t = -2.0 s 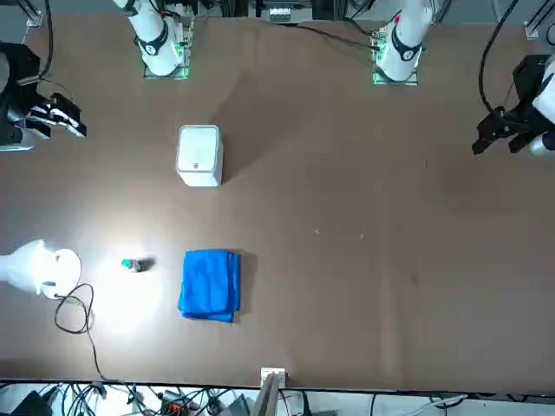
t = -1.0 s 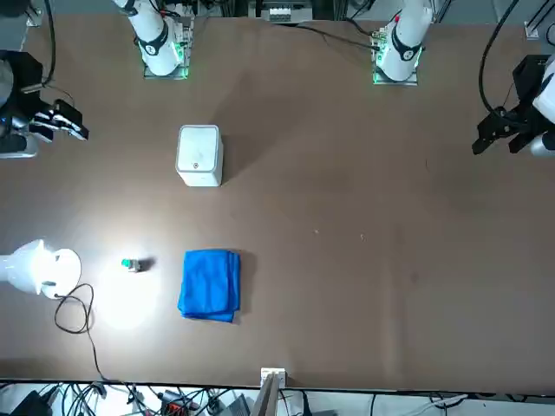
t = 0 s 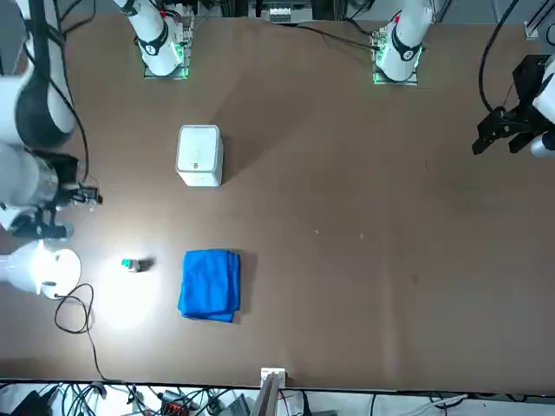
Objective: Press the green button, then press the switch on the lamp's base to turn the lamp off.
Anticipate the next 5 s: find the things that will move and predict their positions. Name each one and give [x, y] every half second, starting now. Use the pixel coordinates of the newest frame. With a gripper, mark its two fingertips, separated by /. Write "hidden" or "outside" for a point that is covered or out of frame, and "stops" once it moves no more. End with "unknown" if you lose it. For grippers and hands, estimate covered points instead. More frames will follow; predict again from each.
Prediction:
left gripper: [101, 201]/[96, 203] [121, 249]/[118, 250] [132, 263]/[129, 265] [136, 265]/[134, 267] stops

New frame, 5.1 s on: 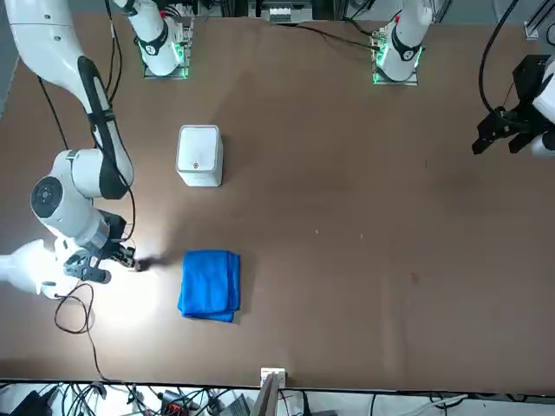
left gripper: [139, 265]/[136, 267] [131, 263]/[128, 264] [117, 249]/[115, 250] [104, 211]/[102, 214] [70, 183]/[68, 185] [41, 183]/[39, 186] [37, 207]/[35, 210] [50, 231]/[48, 233] [62, 248]/[59, 250] [63, 253]/[60, 254] [63, 254]/[61, 256]

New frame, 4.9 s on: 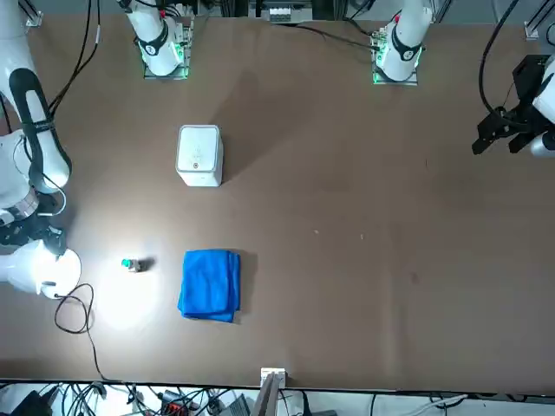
left gripper: [63, 254]/[61, 256] [63, 255]/[61, 256] [63, 255]/[61, 257] [64, 256]/[62, 257] [64, 256]/[62, 257] [62, 238]/[60, 241] [62, 191]/[60, 193] [62, 172]/[60, 174] [75, 164]/[59, 166] [88, 156]/[59, 158] [95, 152]/[59, 153]

